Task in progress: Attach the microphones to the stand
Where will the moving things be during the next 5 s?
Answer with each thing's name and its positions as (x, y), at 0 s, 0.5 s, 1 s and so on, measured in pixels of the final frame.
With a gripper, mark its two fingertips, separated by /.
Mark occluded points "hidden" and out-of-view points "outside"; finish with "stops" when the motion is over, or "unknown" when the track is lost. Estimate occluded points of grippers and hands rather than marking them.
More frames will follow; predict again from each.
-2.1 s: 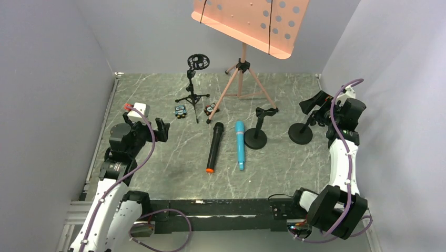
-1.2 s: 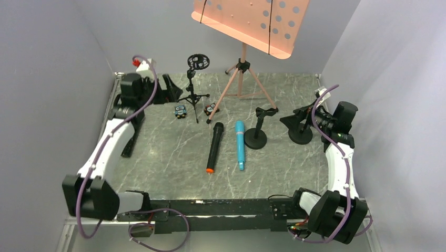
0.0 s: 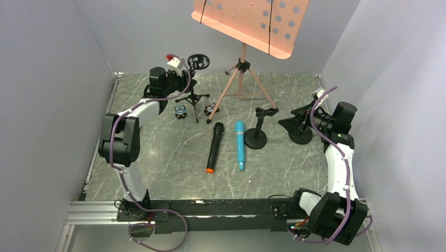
black tripod stand with shock mount: (194, 85) (194, 84) (193, 89) (191, 94) (195, 124) (190, 139) stops
robot's left gripper: (192, 79)/(197, 81) (194, 78)/(194, 78) (194, 74)/(195, 74) (187, 81)/(187, 81) (189, 132)/(189, 132) (187, 137)/(187, 137) (185, 134)/(187, 136) (174, 131)/(188, 140) (161, 127)/(180, 139) (136, 110)/(156, 108) (130, 116)/(147, 113)

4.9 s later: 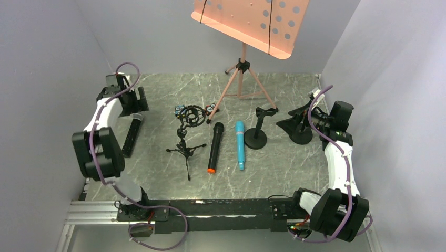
black microphone with silver head: (132, 134) (134, 134) (135, 134) (134, 127) (134, 103) (150, 82) (173, 86) (184, 89) (185, 90) stops
robot's left gripper: (130, 114)/(148, 109) (133, 126)/(146, 125) (135, 128)/(145, 128) (136, 125)/(143, 124) (132, 88)/(140, 88) (149, 69)/(158, 74) (177, 71)/(184, 77) (185, 76)/(191, 82) (186, 77)/(193, 83) stops

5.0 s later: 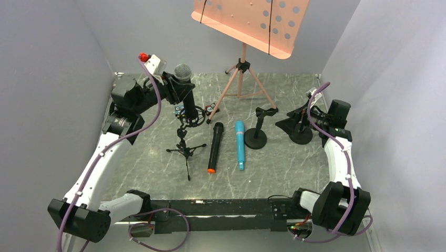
black tripod stand with shock mount: (187, 139) (187, 139) (187, 141) (187, 141) (187, 141) (187, 141) (187, 141) (187, 140) (186, 139) (182, 131) (165, 104)
black microphone with silver head: (187, 92) (188, 99) (191, 115) (192, 117) (192, 117) (192, 117) (192, 117) (192, 117) (192, 116) (188, 107) (167, 80)
robot's left gripper: (188, 79)/(194, 84) (190, 88)/(196, 93) (192, 106)/(198, 111) (186, 107)/(200, 116) (176, 108)/(192, 120) (165, 130)/(182, 143) (171, 138)/(186, 148) (176, 134)/(187, 140) (181, 133)/(183, 135) (182, 127)/(182, 127) (154, 92)/(154, 92)

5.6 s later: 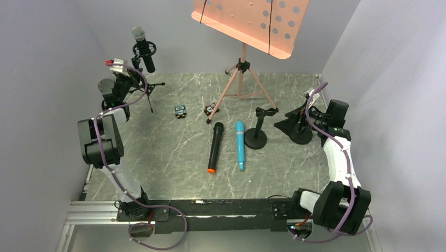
round-base stand with ring clip: (305, 129) (305, 129) (305, 129) (305, 129) (305, 129) (305, 129) (305, 129) (305, 129) (305, 129) (302, 133) (280, 154)
robot's left gripper: (141, 68)/(141, 68) (143, 74)/(145, 75) (133, 79)/(150, 84) (121, 95)/(140, 92) (148, 119)/(160, 115) (156, 130)/(172, 132) stops
robot's right gripper: (275, 124)/(285, 115) (274, 125)/(284, 116) (274, 125)/(284, 116) (274, 124)/(285, 115) (282, 119)/(294, 107) (303, 112)/(323, 108) (313, 112)/(328, 107) (312, 115)/(317, 112) (314, 114)/(314, 114) (309, 120)/(311, 119) (288, 142)/(289, 140)

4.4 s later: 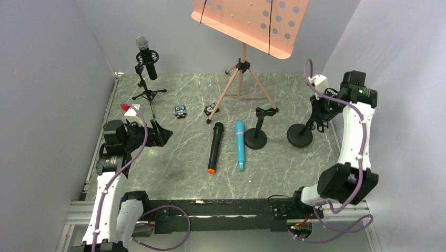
round-base stand with ring clip: (305, 131) (283, 152) (251, 170) (240, 171) (231, 172) stops
robot's left gripper: (155, 130)/(171, 132) (156, 129)/(172, 132) (157, 128)/(173, 131) (156, 128)/(172, 131) (156, 128)/(172, 131) (156, 128)/(172, 131) (163, 136)/(177, 133) (187, 144)/(203, 147) (205, 139)/(221, 143) (210, 135)/(224, 140) (200, 134)/(216, 139)
robot's right gripper: (312, 118)/(313, 117) (290, 140)/(291, 139) (258, 155)/(258, 153) (236, 160)/(235, 158) (230, 160)/(230, 157) (231, 168)/(228, 150) (244, 141)/(244, 119) (269, 132)/(282, 121) stops

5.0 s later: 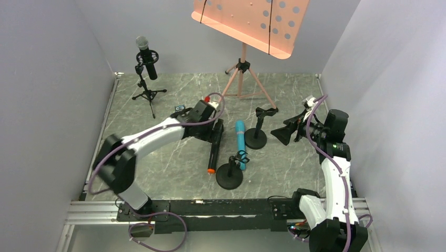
black microphone with orange end: (215, 148) (215, 148) (215, 148) (215, 148) (213, 147) (206, 145) (204, 120) (236, 109) (243, 104) (246, 104) (247, 104)
robot's left gripper: (201, 135)/(217, 140) (194, 142)/(210, 145) (202, 140)/(217, 142) (210, 139)/(223, 141) (213, 138)/(220, 140) (206, 136)/(214, 138) (202, 106)/(210, 109) (243, 96)/(249, 102) (245, 89)/(251, 95) (248, 90)/(253, 96) (249, 89)/(255, 95)
robot's right gripper: (272, 131)/(283, 121) (255, 156)/(263, 141) (251, 159)/(260, 146) (257, 152)/(267, 139) (258, 151)/(268, 138) (259, 150)/(269, 137) (260, 132)/(266, 113) (244, 135)/(243, 116) (243, 136)/(240, 120) (244, 135)/(240, 122) (244, 134)/(242, 128)

